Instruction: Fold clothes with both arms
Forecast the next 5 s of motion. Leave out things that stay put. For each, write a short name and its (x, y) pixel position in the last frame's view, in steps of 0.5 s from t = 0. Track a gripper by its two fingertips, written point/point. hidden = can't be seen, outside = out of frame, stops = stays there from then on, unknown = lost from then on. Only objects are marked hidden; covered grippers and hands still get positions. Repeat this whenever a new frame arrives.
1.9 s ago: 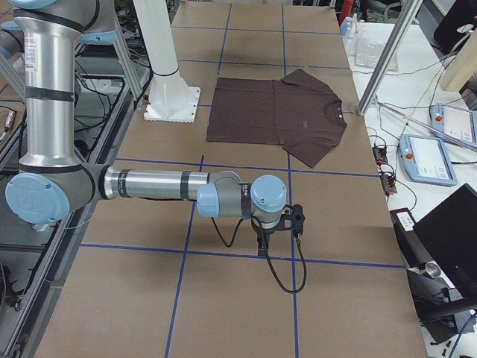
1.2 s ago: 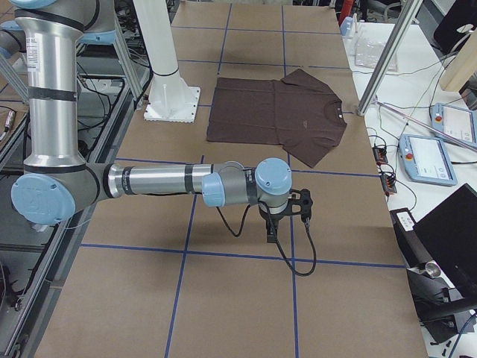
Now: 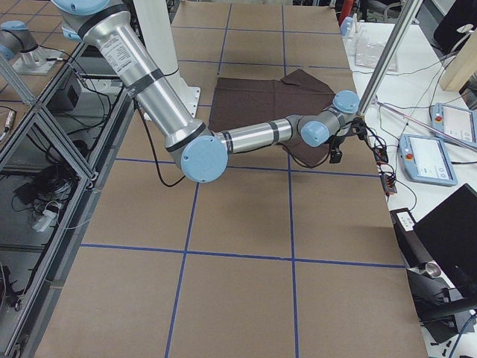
robot's left gripper: outside outside outside outside outside outside outside outside outside/(297, 2) (301, 35)/(300, 40) (304, 56)/(305, 63)
robot's right gripper: (326, 144)/(331, 162) (320, 147)/(323, 163) (313, 154)/(316, 169) (312, 157)/(314, 171) (313, 164)/(313, 165) (317, 151)/(317, 151) (317, 116)/(317, 116) (311, 113)/(311, 113) (307, 106)/(309, 116) (292, 108)/(291, 123) (284, 111)/(283, 127)

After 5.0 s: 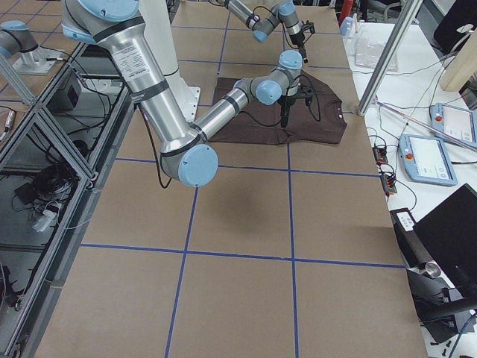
robot's left gripper: (304, 56)/(305, 63) (300, 64)/(302, 72) (299, 65)/(301, 72) (299, 66)/(301, 72) (300, 70)/(301, 71) (301, 69)/(302, 69) (305, 73)/(305, 73) (311, 87)/(311, 88) (308, 93)/(309, 93) (295, 84)/(299, 89) (274, 65)/(275, 72)
robot's right gripper: (284, 111)/(283, 127) (283, 110)/(282, 126) (283, 109)/(283, 124) (284, 109)/(283, 124) (284, 109)/(283, 124) (284, 109)/(283, 125) (284, 110)/(283, 126) (284, 111)/(283, 126) (284, 111)/(282, 126) (278, 115)/(277, 131) (255, 125)/(252, 140)

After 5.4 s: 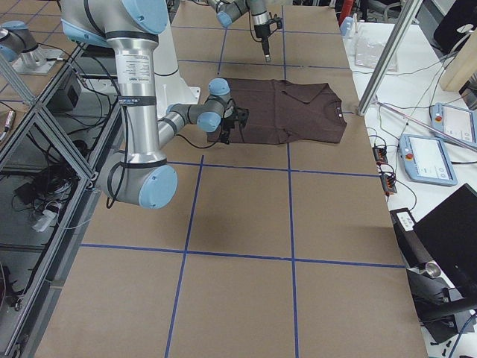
robot's left gripper: (267, 56)/(268, 62) (266, 54)/(267, 59) (267, 53)/(267, 58) (267, 53)/(267, 58) (267, 52)/(267, 58) (255, 56)/(257, 61) (226, 69)/(230, 76) (216, 74)/(221, 81) (216, 75)/(220, 83) (216, 77)/(220, 83) (218, 80)/(218, 81)
robot's right gripper: (232, 129)/(227, 144) (222, 132)/(217, 146) (215, 131)/(210, 144) (213, 136)/(210, 144) (211, 139)/(211, 139) (212, 131)/(212, 132) (216, 129)/(216, 129) (218, 128)/(218, 128) (219, 121)/(219, 122) (221, 118)/(220, 118) (221, 116)/(221, 117)

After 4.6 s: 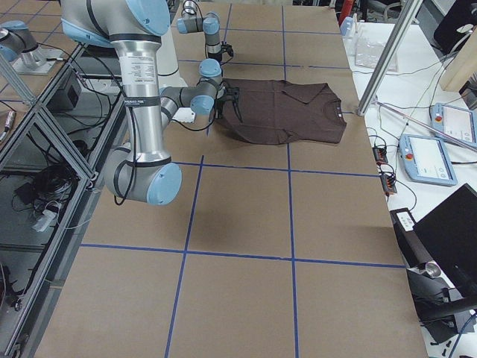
dark brown T-shirt: (278, 110) (278, 110) (270, 109) (260, 109) (251, 108) (256, 108) (265, 107) (269, 107) (273, 107) stops
robot's left gripper: (217, 78)/(219, 82) (218, 80)/(218, 81) (216, 72)/(216, 72) (201, 63)/(201, 63) (191, 59)/(192, 60) (216, 56)/(216, 56) (245, 57)/(245, 57) (271, 62)/(271, 63) (283, 66)/(283, 67) (286, 71)/(286, 71) (290, 71)/(290, 71)
robot's right gripper: (221, 117)/(221, 118) (221, 116)/(221, 117) (216, 116)/(216, 116) (191, 112)/(191, 113) (186, 108)/(186, 109) (219, 102)/(219, 102) (254, 112)/(254, 112) (280, 116)/(280, 116) (291, 121)/(291, 122) (295, 122)/(295, 122) (298, 126)/(298, 126)

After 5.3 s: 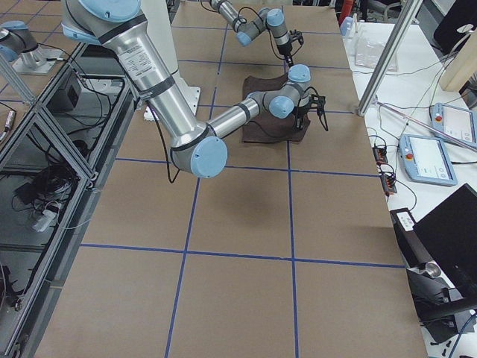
dark brown T-shirt: (276, 109) (276, 109) (276, 109) (275, 110) (275, 110) (275, 110) (275, 110) (274, 110) (265, 114) (247, 121) (230, 128)
robot's left gripper: (292, 70)/(292, 70) (292, 70)/(292, 71) (292, 70)/(293, 71) (291, 65)/(294, 72) (290, 62)/(293, 70) (290, 61)/(292, 69) (289, 61)/(292, 69) (289, 61)/(292, 69) (289, 61)/(292, 69) (289, 61)/(292, 68) (274, 65)/(278, 72)
robot's right gripper: (300, 128)/(300, 129) (301, 128)/(301, 128) (301, 125)/(301, 126) (299, 117)/(297, 131) (274, 120)/(270, 135) (252, 129)/(249, 144) (247, 133)/(244, 145) (245, 137)/(244, 140) (233, 138)/(233, 139) (189, 137)/(189, 138) (190, 123)/(187, 133)

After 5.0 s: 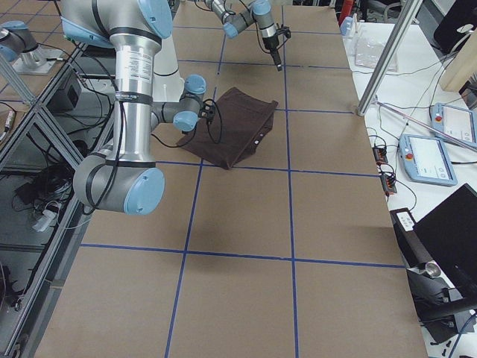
dark brown T-shirt: (230, 128) (230, 128) (230, 128) (231, 127) (238, 122) (246, 118) (260, 114) (272, 111) stops
robot's left gripper: (275, 65)/(278, 71) (234, 82)/(239, 89) (229, 87)/(234, 93) (233, 89)/(236, 93) (239, 89)/(239, 90) (257, 85)/(257, 85) (292, 83)/(292, 84) (310, 89)/(310, 90) (316, 82)/(318, 84) (305, 61)/(310, 67) (279, 48)/(282, 54)
robot's right gripper: (189, 123)/(187, 133) (228, 109)/(222, 126) (238, 108)/(231, 126) (240, 109)/(233, 127) (240, 110)/(233, 127) (240, 111)/(233, 128) (240, 111)/(234, 128) (240, 110)/(234, 127) (241, 112)/(235, 129) (243, 113)/(239, 128) (238, 106)/(236, 118)

